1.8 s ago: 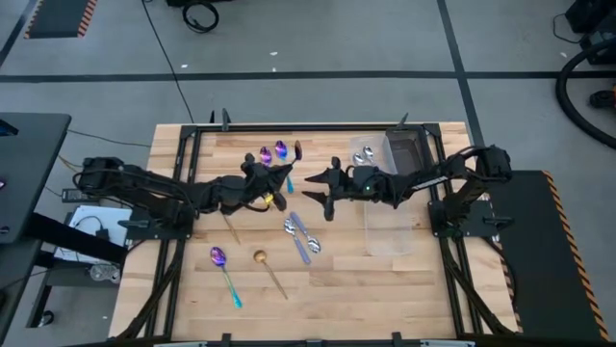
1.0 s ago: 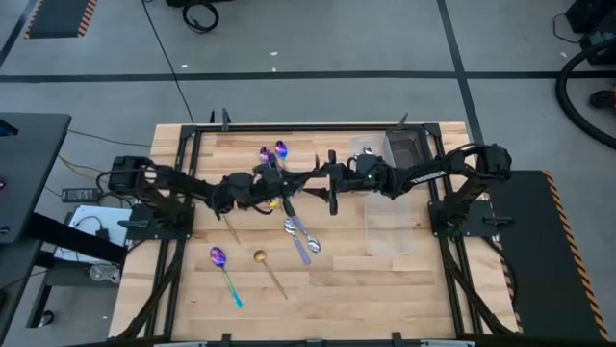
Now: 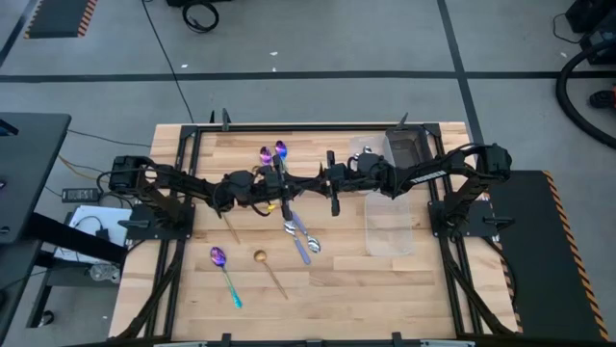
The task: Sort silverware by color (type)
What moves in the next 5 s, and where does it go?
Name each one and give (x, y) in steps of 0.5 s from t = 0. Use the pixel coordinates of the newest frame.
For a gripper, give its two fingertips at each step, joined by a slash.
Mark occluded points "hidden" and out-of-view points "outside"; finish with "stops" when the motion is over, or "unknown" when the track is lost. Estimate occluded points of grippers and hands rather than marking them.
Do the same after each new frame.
iridescent spoon: (317, 183) (315, 185) (320, 185) (336, 176) (364, 156) (382, 144) (396, 138) (399, 138) (405, 143) (411, 151) (409, 153)
robot's left gripper: (314, 181)/(314, 182) (310, 174)/(314, 184) (299, 173)/(305, 187) (287, 184)/(294, 197) (286, 186)/(292, 199) stops
robot's right gripper: (303, 185)/(302, 183) (304, 186)/(304, 184) (307, 190)/(307, 188) (328, 174)/(329, 172) (358, 156)/(360, 154) (384, 149)/(386, 147) (396, 145)/(397, 144) (400, 148)/(402, 147) (412, 153)/(413, 152) (417, 158)/(418, 157) (415, 158)/(418, 154)

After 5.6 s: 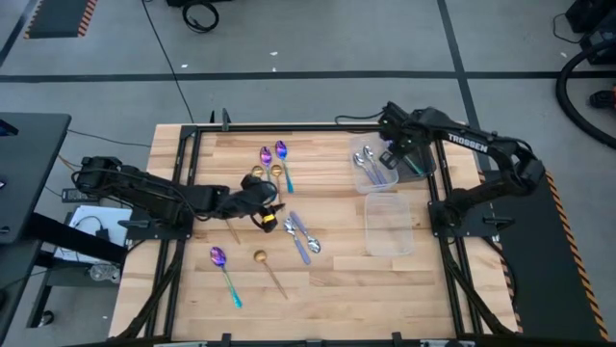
robot's left gripper: (278, 193)/(284, 205) (262, 197)/(271, 205) (239, 202)/(250, 208) (234, 218)/(245, 223) (218, 224)/(231, 228) (222, 213)/(231, 216) (223, 213)/(234, 215) (220, 214)/(233, 215) (219, 216)/(228, 217) (225, 219)/(226, 219) (237, 216)/(238, 216)
robot's right gripper: (393, 153)/(397, 150) (347, 163)/(348, 159) (329, 194)/(330, 189) (331, 210)/(332, 205) (332, 215)/(332, 210) (332, 218)/(333, 213) (334, 224)/(334, 219) stops

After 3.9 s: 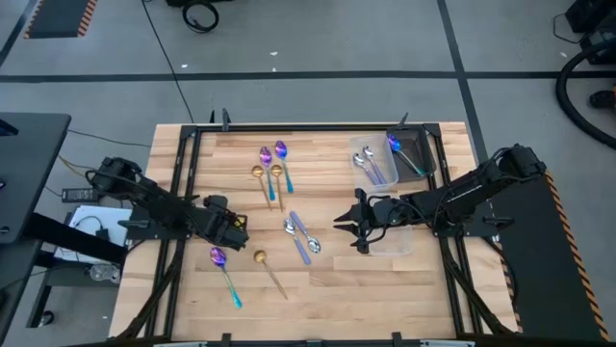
gold spoon: hidden hidden hidden (267, 208) (288, 197) (311, 195) (331, 195) (336, 198) (340, 199) (356, 201) (384, 217)
robot's left gripper: (219, 215)/(229, 217) (224, 218)/(227, 219) (234, 217)/(234, 217) (266, 202)/(267, 202) (290, 191)/(291, 192) (308, 189)/(309, 190) (335, 193)/(336, 194) (339, 197)/(339, 198) (338, 196)/(339, 202) (319, 192)/(324, 205) (302, 215)/(306, 227)
robot's right gripper: (334, 226)/(334, 221) (334, 225)/(334, 220) (334, 225)/(334, 219) (333, 215)/(333, 210) (328, 215)/(329, 207) (327, 213)/(329, 202) (327, 210)/(328, 199) (326, 205)/(326, 202) (329, 205)/(329, 204) (352, 208)/(352, 207) (388, 229)/(389, 228)

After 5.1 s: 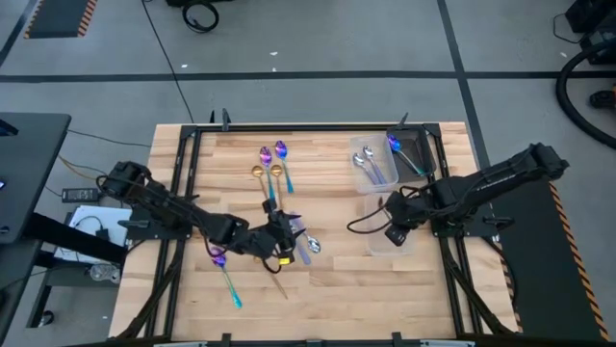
robot's left gripper: (301, 216)/(305, 229) (297, 219)/(302, 231) (292, 225)/(297, 237) (278, 223)/(283, 234) (269, 212)/(277, 219) (267, 196)/(275, 202) (264, 196)/(272, 201) (265, 182)/(274, 185) (257, 178)/(270, 181) (251, 182)/(263, 185) (256, 185)/(268, 189)
robot's right gripper: (392, 230)/(393, 229) (394, 234)/(397, 231) (388, 222)/(391, 218) (364, 208)/(366, 203) (354, 201)/(356, 196) (342, 205)/(344, 201) (334, 207)/(335, 202) (330, 210)/(332, 205) (328, 215)/(330, 210) stops

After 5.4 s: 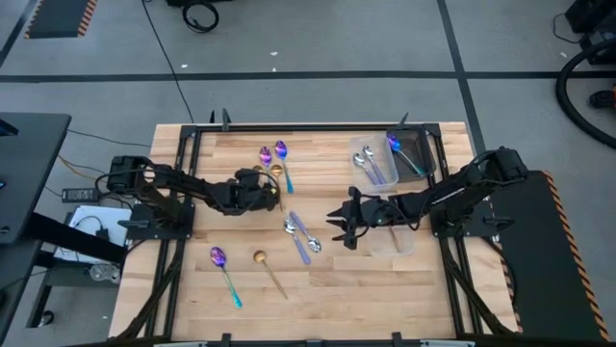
gold spoon: (263, 188) (263, 188) (264, 188) (265, 187) (275, 187) (289, 187) (302, 187) (311, 190) (321, 194) (327, 197) (329, 201)
robot's left gripper: (258, 181)/(270, 183) (253, 180)/(264, 181) (254, 185)/(256, 185) (258, 185)/(259, 186) (275, 178)/(276, 179) (294, 174)/(295, 175) (305, 182)/(306, 183) (309, 183)/(310, 185) (314, 187)/(314, 188) (330, 192)/(331, 193) (331, 192)/(331, 194)
robot's right gripper: (326, 221)/(327, 216) (326, 223)/(326, 218) (326, 223)/(326, 218) (327, 223)/(328, 218) (327, 219)/(328, 214) (323, 215)/(326, 207) (321, 216)/(323, 205) (318, 218)/(318, 205) (315, 209)/(315, 196) (314, 205)/(314, 193) (314, 200)/(314, 198)

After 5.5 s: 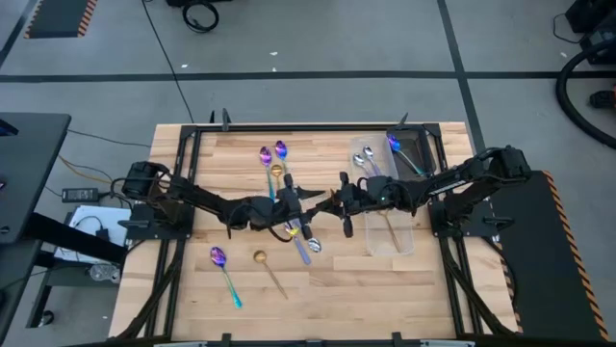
gold spoon: (330, 204) (347, 208) (363, 211) (377, 215) (381, 223) (385, 230) stops
robot's left gripper: (325, 191)/(329, 201) (314, 202)/(319, 213) (312, 205)/(316, 216) (311, 205)/(315, 216) (311, 206)/(315, 218) (310, 203)/(315, 214) (298, 209)/(304, 217) (283, 207)/(291, 214) (274, 211)/(282, 217) (268, 234)/(276, 240) (256, 250)/(265, 256)
robot's right gripper: (316, 208)/(316, 207) (330, 212)/(330, 211) (353, 211)/(353, 209) (379, 220)/(380, 219) (389, 225)/(389, 224) (391, 233)/(394, 229) (367, 227)/(369, 222) (340, 206)/(341, 200) (330, 216)/(330, 210) (323, 227)/(324, 221) (322, 229)/(322, 222)

